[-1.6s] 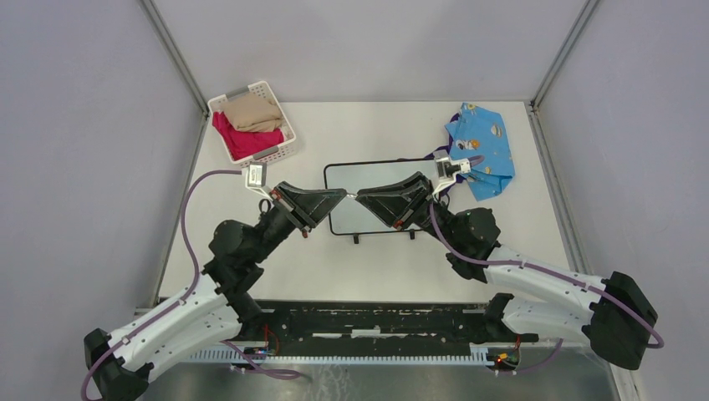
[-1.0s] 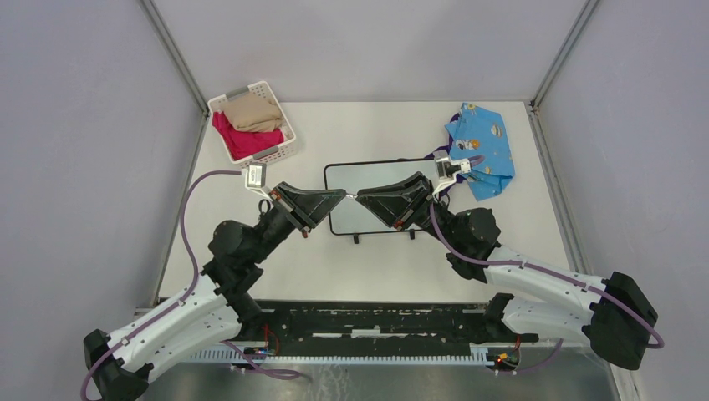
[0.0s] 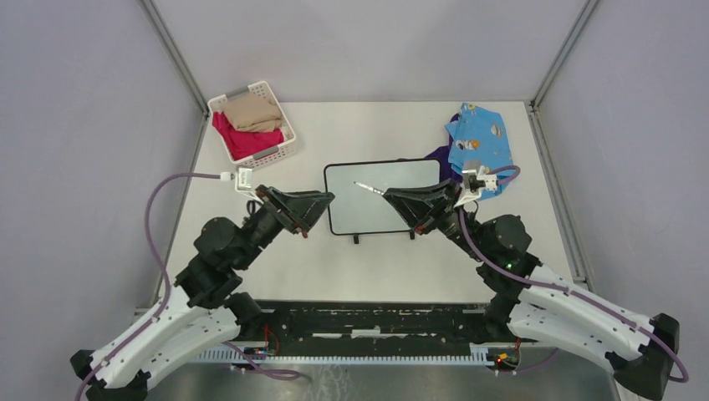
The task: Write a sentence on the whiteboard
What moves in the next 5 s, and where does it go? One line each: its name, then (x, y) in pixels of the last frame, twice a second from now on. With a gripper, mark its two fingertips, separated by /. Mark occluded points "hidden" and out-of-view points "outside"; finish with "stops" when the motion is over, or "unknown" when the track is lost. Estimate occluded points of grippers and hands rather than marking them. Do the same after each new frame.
white marker pen: (377, 192) (400, 198) (413, 204) (402, 208) (396, 215) (393, 217) (395, 213) (399, 214) (394, 217) (388, 222) (390, 222)
robot's left gripper: (320, 190)/(333, 191) (277, 193)/(307, 194) (294, 191)/(326, 198) (288, 181)/(316, 179) (305, 177)/(327, 176) (284, 160)/(309, 153) (262, 168)/(292, 157) (266, 157)/(295, 153) (285, 183)/(310, 183) (309, 183)/(325, 190) (318, 177)/(321, 178)
robot's right gripper: (386, 191)/(388, 189) (413, 194)/(416, 193) (413, 203)/(416, 202) (396, 213)/(399, 211) (391, 216)/(394, 214) (390, 213)/(393, 211) (396, 212)/(399, 210) (399, 214)/(402, 212) (394, 219)/(397, 217) stops

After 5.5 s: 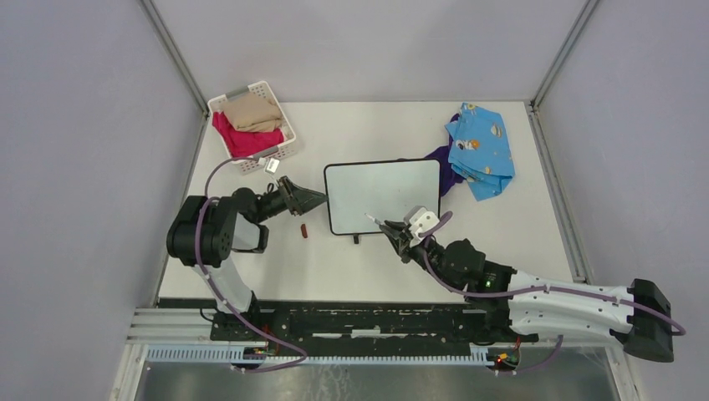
white marker pen: (381, 225) (370, 226) (364, 225) (364, 224) (364, 224) (367, 223) (371, 221) (364, 209) (356, 197) stops
robot's left gripper: (325, 194)/(328, 197) (331, 201)/(333, 202) (334, 203)/(336, 204) (335, 204)/(337, 205) (338, 205)/(339, 205) stops
robot's right gripper: (381, 225)/(383, 222) (367, 224)/(370, 221) (362, 225)/(365, 222) (364, 223)/(366, 221) (364, 223)/(366, 221) (367, 221)/(370, 218) (369, 219)/(372, 217) (362, 206)/(365, 204) (355, 191)/(358, 189) stops

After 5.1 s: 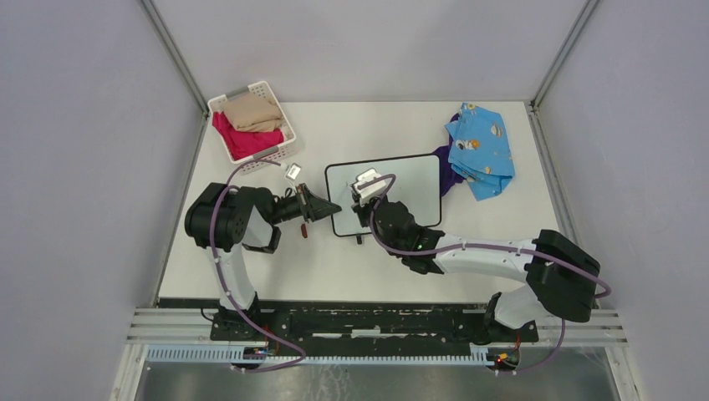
white marker pen: (357, 195) (360, 193) (363, 192) (364, 192) (362, 203) (362, 209) (375, 197) stops
robot's right gripper: (356, 192)/(359, 190) (362, 195)/(365, 193) (363, 189)/(366, 187) (363, 186)/(365, 184) (363, 198)/(366, 197) (358, 208)/(361, 206) (376, 191)/(379, 190) (374, 191)/(377, 190) (369, 193)/(372, 192) (370, 195)/(372, 194) (375, 195)/(378, 194)

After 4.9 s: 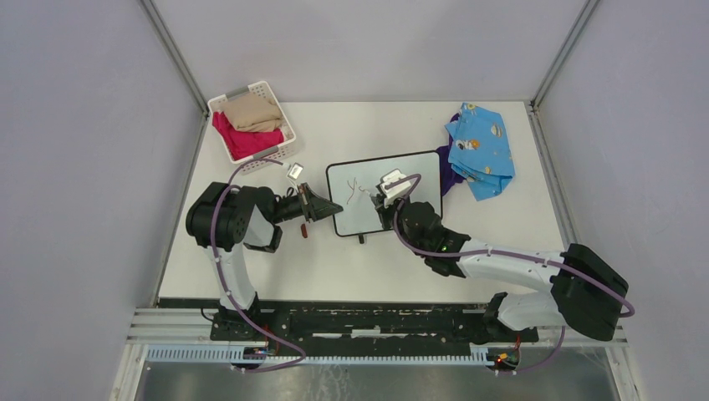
white marker pen: (374, 198) (372, 194) (373, 196) (377, 193) (381, 188) (383, 193) (387, 196) (390, 193) (389, 189) (400, 189) (402, 188)
robot's right gripper: (375, 195)/(378, 194) (372, 190)/(375, 188) (370, 192)/(373, 190) (377, 187)/(380, 185) (379, 187)/(382, 185) (382, 191)/(385, 190) (388, 193)/(391, 192) (388, 190)/(391, 189) (385, 184)/(388, 182) (398, 184)/(401, 183) (404, 183)/(407, 182)

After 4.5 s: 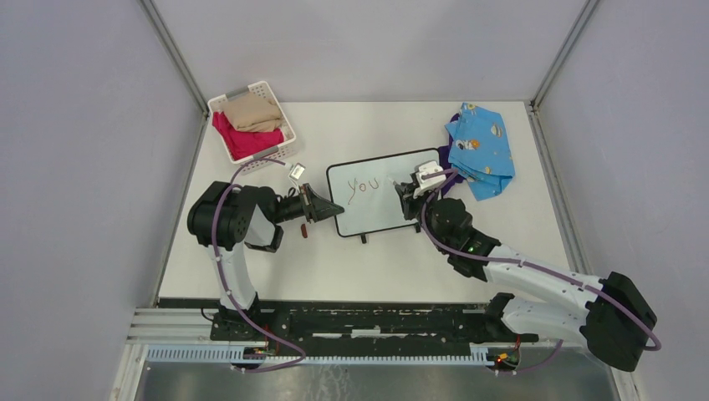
white marker pen: (401, 189) (403, 188) (402, 189) (405, 193) (412, 192) (414, 189) (411, 187) (413, 193) (414, 186) stops
robot's right gripper: (399, 184)/(402, 183) (404, 184)/(407, 183) (400, 182)/(403, 181) (403, 192)/(406, 191) (415, 186)/(418, 185) (413, 186)/(416, 185) (409, 183)/(411, 182) (412, 191)/(415, 190) (412, 182)/(415, 181) stops

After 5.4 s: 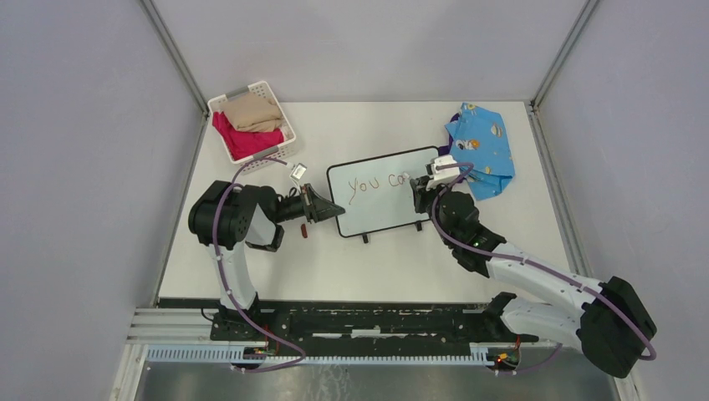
white marker pen: (415, 183) (417, 184) (419, 192) (421, 190) (425, 190) (429, 190) (425, 191) (399, 220) (384, 230) (379, 226) (373, 223)
robot's right gripper: (414, 179)/(417, 178) (416, 181)/(419, 180) (419, 189)/(422, 188) (416, 180)/(419, 180) (421, 177)/(424, 176) (426, 186)/(429, 186) (428, 186)/(431, 185) (394, 222)/(397, 221) (377, 223)/(380, 222) (368, 218)/(371, 216) (368, 214)/(371, 212)

